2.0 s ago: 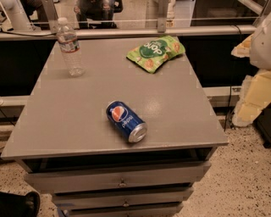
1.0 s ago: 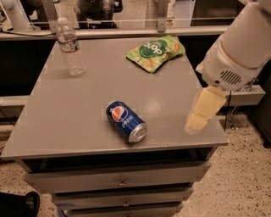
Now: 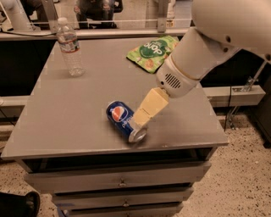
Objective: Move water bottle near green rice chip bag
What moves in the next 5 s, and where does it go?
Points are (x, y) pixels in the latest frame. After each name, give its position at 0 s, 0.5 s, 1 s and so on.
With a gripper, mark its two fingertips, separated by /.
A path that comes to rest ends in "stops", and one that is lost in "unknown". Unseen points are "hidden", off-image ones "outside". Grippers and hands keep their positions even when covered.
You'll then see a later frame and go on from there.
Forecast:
robot gripper with yellow fingers: (134, 125)/(161, 70) (126, 121)/(156, 67) (125, 120)/(155, 67) (116, 104)/(147, 55) (111, 92)/(143, 46) (111, 96)/(141, 50) (111, 100)/(139, 54) (104, 91)/(131, 51) (97, 84)/(124, 48) (87, 77)/(115, 46) (75, 71)/(103, 43)

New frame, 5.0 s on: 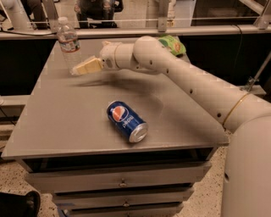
clear plastic water bottle: (70, 48) (70, 48) (69, 47) (73, 45) (80, 44) (89, 43) (108, 46) (127, 46) (138, 45) (157, 45) (175, 48)
robot gripper with yellow fingers: (75, 71)/(103, 43) (66, 70)/(93, 45) (61, 67)/(83, 47) (67, 63)/(80, 50) (75, 61)/(85, 52) (84, 62)/(94, 51) (102, 65)/(113, 54) (120, 66)/(131, 54) (131, 65)/(142, 54) (148, 65)/(160, 54) (164, 64)/(176, 55)

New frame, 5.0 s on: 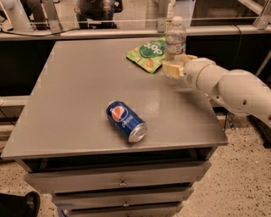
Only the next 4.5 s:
clear plastic water bottle: (175, 48) (178, 47) (177, 45) (176, 43) (177, 42) (181, 42) stops
robot gripper with yellow fingers: (164, 64)/(176, 55) (166, 63)/(179, 54) (166, 60)/(177, 52) (166, 58)/(177, 50) (166, 57)/(177, 50) (165, 60)/(182, 50) (158, 68)/(193, 51) (166, 71)/(207, 52) (186, 73)/(228, 51) (200, 75)/(242, 50)

